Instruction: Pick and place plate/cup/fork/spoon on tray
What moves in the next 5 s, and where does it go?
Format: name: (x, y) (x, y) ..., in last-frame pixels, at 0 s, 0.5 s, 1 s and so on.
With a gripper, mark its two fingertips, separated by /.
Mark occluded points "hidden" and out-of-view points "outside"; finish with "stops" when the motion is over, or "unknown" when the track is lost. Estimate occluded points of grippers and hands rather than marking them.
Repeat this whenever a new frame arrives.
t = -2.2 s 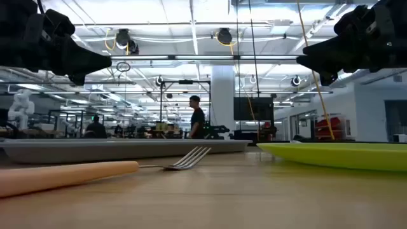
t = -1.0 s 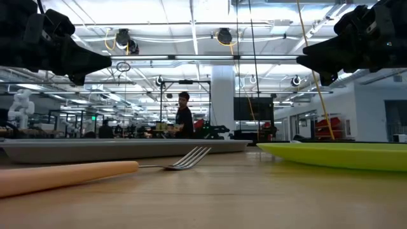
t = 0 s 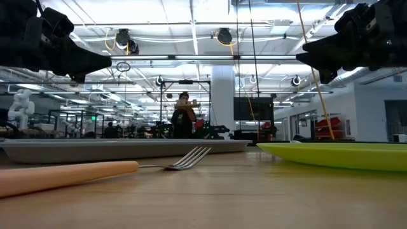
robot's left gripper: (112, 64)/(111, 63) (113, 47)/(112, 44) (111, 37)/(110, 34) (120, 40)/(119, 38) (135, 24)/(134, 22) (141, 3)/(141, 1) (144, 3)/(144, 1) (144, 2)/(144, 0) (143, 8)/(144, 6) (143, 8)/(143, 7) (143, 5)/(143, 4)
robot's right gripper: (303, 57)/(298, 65) (304, 34)/(298, 45) outside/(302, 7) (291, 47)/(287, 58) outside/(281, 5) (233, 33)/(235, 38) (263, 94)/(263, 95) (289, 101)/(287, 102) (346, 116)/(346, 117) (354, 112)/(360, 118) (388, 133)/(392, 141)

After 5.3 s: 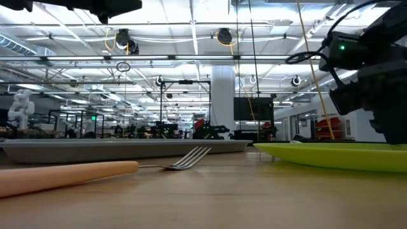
lime green plate: (350, 156) (350, 156) (354, 157) (324, 137) (287, 112) (251, 102) (219, 90) (178, 75) (152, 93) (136, 108) (139, 129)
robot's left gripper: (143, 6)/(143, 4) (143, 6)/(143, 5) (143, 6)/(143, 5) (143, 6)/(143, 4) (143, 5)/(143, 4) (143, 3)/(143, 1) outside outside outside outside outside
robot's right gripper: (395, 144)/(398, 152) (397, 149)/(399, 157) (393, 150)/(393, 153) (380, 147)/(380, 147) (338, 119)/(338, 119) (294, 98)/(294, 99) (266, 94)/(266, 94) (228, 93)/(228, 93) (203, 101)/(203, 101) (186, 111)/(186, 111) (188, 123)/(188, 123)

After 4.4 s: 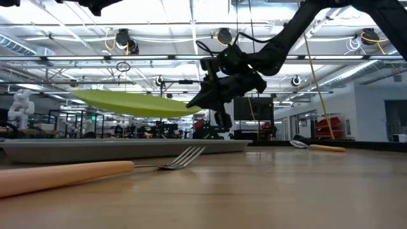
lime green plate: (135, 103) (138, 127) (141, 135) (142, 140) (144, 144) (142, 144) (141, 145) (141, 145) (143, 145) (152, 145) (162, 146)
gray tray: (125, 151) (125, 151) (125, 151) (129, 151) (132, 151) (132, 151) (132, 151) (132, 151) (136, 151) (148, 151) (160, 151)
robot's left gripper: outside outside outside (113, 5)/(111, 4) stops
robot's right gripper: (187, 107)/(187, 107) (188, 121)/(188, 121) (189, 129)/(189, 129) (191, 132)/(192, 132) (188, 129)/(195, 138) (181, 112)/(189, 127) (209, 107)/(215, 115) (235, 134)/(240, 135) (247, 148)/(252, 149) (279, 152)/(281, 151) (290, 137)/(291, 134)

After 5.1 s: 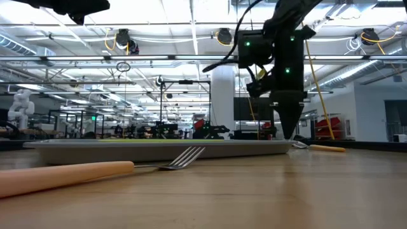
lime green plate: (162, 146) (168, 146) (173, 146) stops
robot's left gripper: (112, 7)/(110, 5) (112, 5)/(111, 3) (112, 5)/(111, 3) (112, 3)/(111, 1) (113, 19)/(114, 17) (115, 30)/(116, 29) (107, 62)/(108, 60) (65, 103)/(66, 102) (15, 136)/(15, 135) (39, 148)/(38, 149) (49, 147)/(49, 148)
robot's right gripper: (290, 137)/(291, 133) (280, 141)/(274, 135) (306, 152)/(295, 145) (298, 123)/(289, 119) (290, 127)/(296, 125) (281, 138)/(289, 138) (280, 142)/(286, 141) (267, 117)/(270, 115) (264, 110)/(267, 109) (263, 109)/(267, 109) (300, 147)/(303, 144)

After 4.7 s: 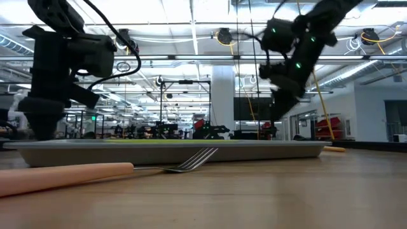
lime green plate: (172, 146) (173, 146) (175, 146) (181, 146) (186, 146) (183, 146) (183, 146) (185, 146) (192, 146) (199, 146) (201, 146)
gray tray: (167, 152) (167, 152) (170, 152) (182, 152) (189, 152) (180, 151) (180, 151) (182, 151) (192, 152) (202, 152) (206, 152)
robot's left gripper: (45, 148)/(44, 149) (53, 147)/(52, 148) (62, 146)/(63, 147) (86, 144)/(87, 145) (113, 138)/(114, 138) (106, 136)/(107, 136) (84, 125)/(84, 126) (65, 152)/(65, 153) (70, 153)/(71, 154) (75, 153)/(75, 154) (75, 137)/(75, 138)
robot's right gripper: (273, 122)/(276, 121) (300, 147)/(303, 146) (312, 150)/(314, 149) (327, 153)/(328, 152) (331, 143)/(333, 145) (342, 133)/(344, 134) (325, 113)/(326, 117) (291, 73)/(292, 83) (291, 76)/(293, 85) (293, 83)/(296, 90) (308, 105)/(315, 108)

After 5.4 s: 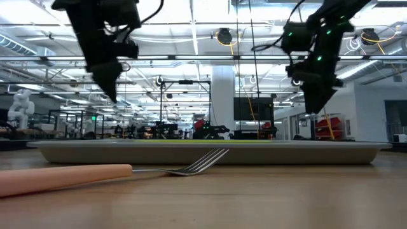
spoon with orange handle: hidden hidden hidden hidden (331, 117) (306, 106) (297, 126) (299, 144) hidden hidden hidden
robot's left gripper: (117, 102)/(118, 103) (156, 53)/(157, 52) (158, 45)/(158, 45) (153, 42)/(154, 41) (149, 50)/(149, 49) (142, 62)/(143, 62) (144, 63)/(145, 63) (146, 61)/(147, 61) (146, 62)/(147, 62) (146, 62)/(147, 62) (157, 29)/(156, 28)
robot's right gripper: (309, 114)/(315, 113) (315, 134)/(322, 132) (319, 142)/(328, 140) (331, 149)/(333, 149) (340, 114)/(342, 115) (297, 106)/(299, 108) (298, 130)/(300, 131) (295, 149)/(298, 150) (272, 142)/(290, 150) (270, 128)/(284, 136) (240, 59)/(240, 66)

